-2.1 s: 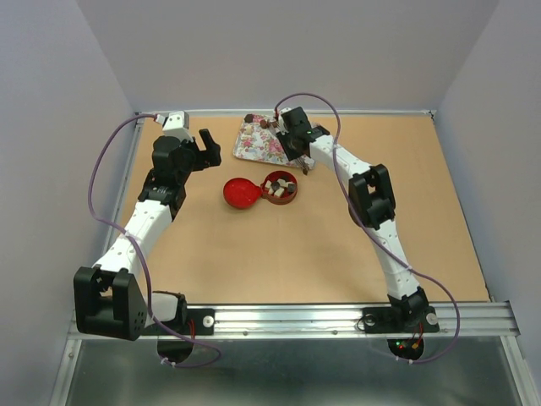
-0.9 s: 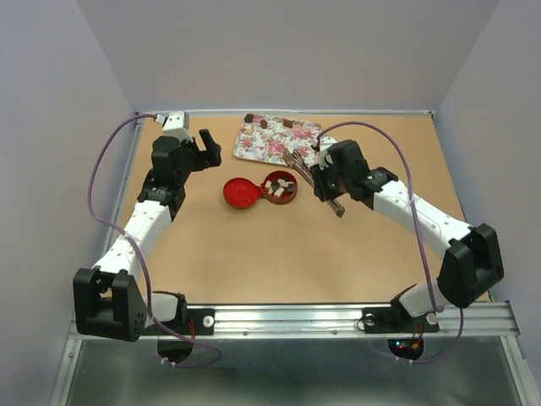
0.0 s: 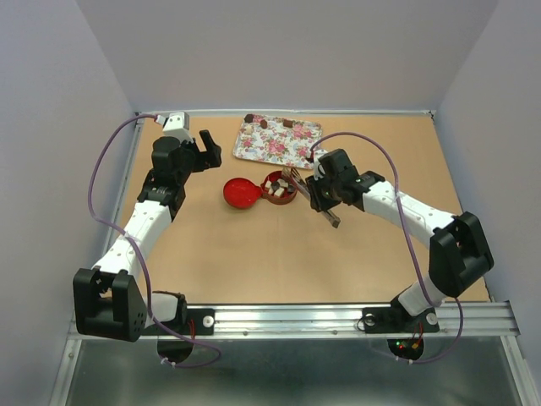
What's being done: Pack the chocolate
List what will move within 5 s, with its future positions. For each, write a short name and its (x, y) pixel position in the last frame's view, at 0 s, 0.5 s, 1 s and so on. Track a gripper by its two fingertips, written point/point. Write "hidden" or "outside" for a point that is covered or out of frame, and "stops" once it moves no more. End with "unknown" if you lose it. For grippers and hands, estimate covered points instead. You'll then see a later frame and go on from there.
metal tongs: (311, 197) (312, 197) (312, 191) (311, 170) (306, 151) (301, 143) (299, 144) (301, 145) (309, 145) (309, 167) (306, 192)
brown square chocolate: (287, 124) (287, 124) (287, 124) (287, 124) (287, 124) (287, 124) (287, 124) (290, 122) (296, 120) (289, 142) (284, 167)
robot's right gripper: (310, 206)/(317, 203) (310, 207)/(319, 202) (308, 200)/(319, 195) (311, 176)/(322, 172) (305, 155)/(316, 151) (299, 148)/(310, 145) (298, 149)/(309, 146) (299, 151)/(307, 149) (309, 154)/(317, 151) (314, 172)/(322, 169) (305, 209)/(312, 205)

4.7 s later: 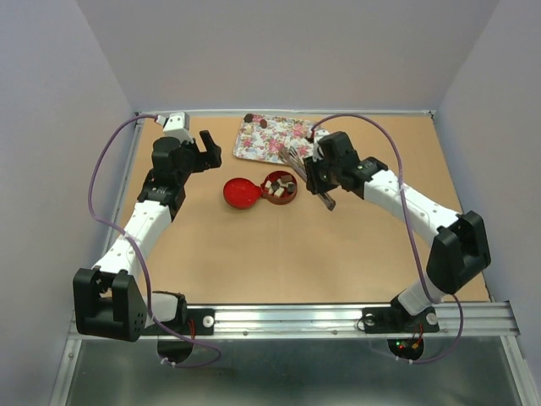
metal tongs: (307, 178) (306, 199) (309, 207) (310, 211) (311, 213) (311, 211) (311, 192) (287, 169) (269, 151) (265, 148) (265, 147)
brown square chocolate: (285, 153) (284, 173) (286, 182) (288, 186) stops
robot's right gripper: (308, 187)/(316, 184) (306, 207)/(314, 204) (308, 213)/(316, 210) (311, 219)/(319, 216) (309, 221)/(320, 217) (309, 220)/(321, 216) (310, 198)/(322, 194) (292, 175)/(303, 170) (264, 156)/(273, 151) stops

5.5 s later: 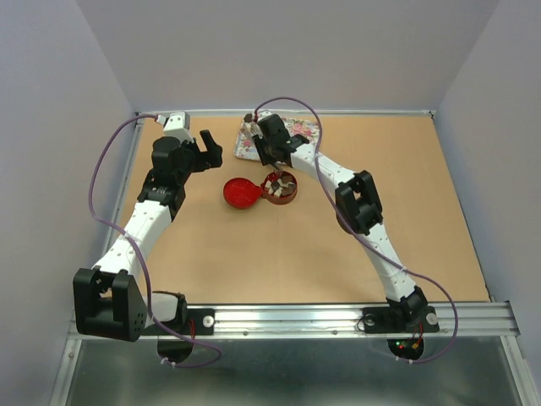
metal tongs: (265, 148) (268, 150) (285, 146) (302, 180) (301, 191) (300, 194) (300, 194) (307, 183) (300, 166) (290, 151) (285, 148)
white chocolate piece: (249, 129) (254, 129) (268, 120) (283, 154) (282, 167) (280, 172) (277, 175) stops
robot's right gripper: (264, 158)/(272, 154) (268, 157)/(274, 155) (288, 147)/(295, 144) (303, 191)/(309, 187) (303, 197)/(309, 193) (301, 201)/(307, 197) (301, 204)/(310, 198) (306, 190)/(317, 184) (299, 173)/(310, 168) (289, 157)/(298, 153) (282, 154)/(290, 150)

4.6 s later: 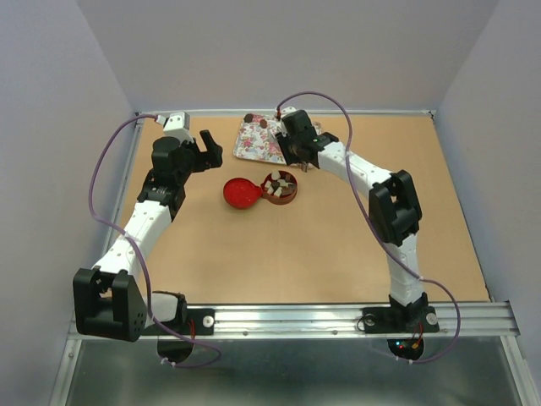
metal tongs: (289, 149) (284, 147) (280, 146) (282, 145) (283, 144) (288, 145) (298, 158) (295, 198) (297, 208) stops
brown oval chocolate: (264, 124) (264, 124) (264, 123) (265, 122) (267, 122) (271, 121) (276, 128) (269, 171) (272, 182) stops
robot's right gripper: (288, 156)/(297, 152) (281, 154)/(290, 150) (281, 154)/(289, 150) (280, 151)/(288, 147) (280, 152)/(285, 150) (288, 143)/(295, 140) (302, 173)/(308, 170) (296, 207)/(302, 203) (300, 215)/(306, 211) stops

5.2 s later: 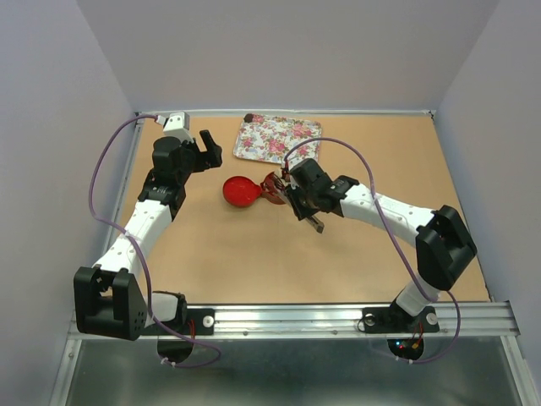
metal tongs: (298, 202) (303, 194) (308, 185) (336, 177) (350, 189) (347, 194) (345, 181) (342, 169) stops
robot's left gripper: (194, 151)/(220, 148) (194, 151)/(220, 148) (194, 151)/(221, 148) (195, 151)/(221, 148) (195, 151)/(221, 148) (195, 151)/(221, 148) (195, 151)/(221, 148) (195, 151)/(221, 148) (195, 151)/(221, 148) (196, 157)/(222, 150) (205, 191)/(227, 182)
robot's right gripper: (296, 212)/(305, 207) (299, 206)/(309, 201) (307, 193)/(318, 188) (334, 183)/(346, 181) (349, 198)/(360, 197) (345, 211)/(356, 210) (341, 198)/(352, 198) (337, 177)/(352, 178) (334, 177)/(357, 179) (344, 156)/(371, 158) (344, 152)/(371, 154)

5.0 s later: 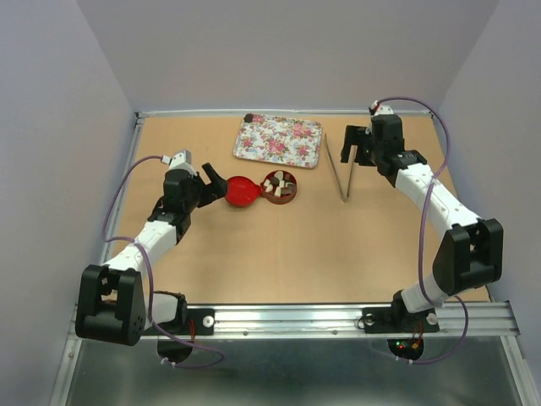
round red tin lid: (241, 191) (241, 191) (241, 191) (241, 190) (243, 188) (248, 182) (259, 177) (278, 182) stops
robot's left gripper: (205, 191)/(227, 182) (214, 192)/(235, 184) (222, 197)/(240, 188) (231, 193)/(247, 185) (234, 191)/(250, 184) (243, 185)/(259, 181) (257, 181)/(273, 179) (277, 184)/(292, 183) (278, 182)/(294, 182) (270, 170)/(289, 171) (269, 171)/(288, 172)
robot's right gripper: (344, 152)/(371, 154) (327, 170)/(351, 170) (312, 181)/(335, 179) (312, 181)/(335, 179) (312, 182)/(335, 180) (312, 183)/(335, 181) (312, 184)/(335, 182) (316, 185)/(339, 183) (315, 185)/(338, 183) (298, 179)/(320, 175) (293, 184)/(315, 181)

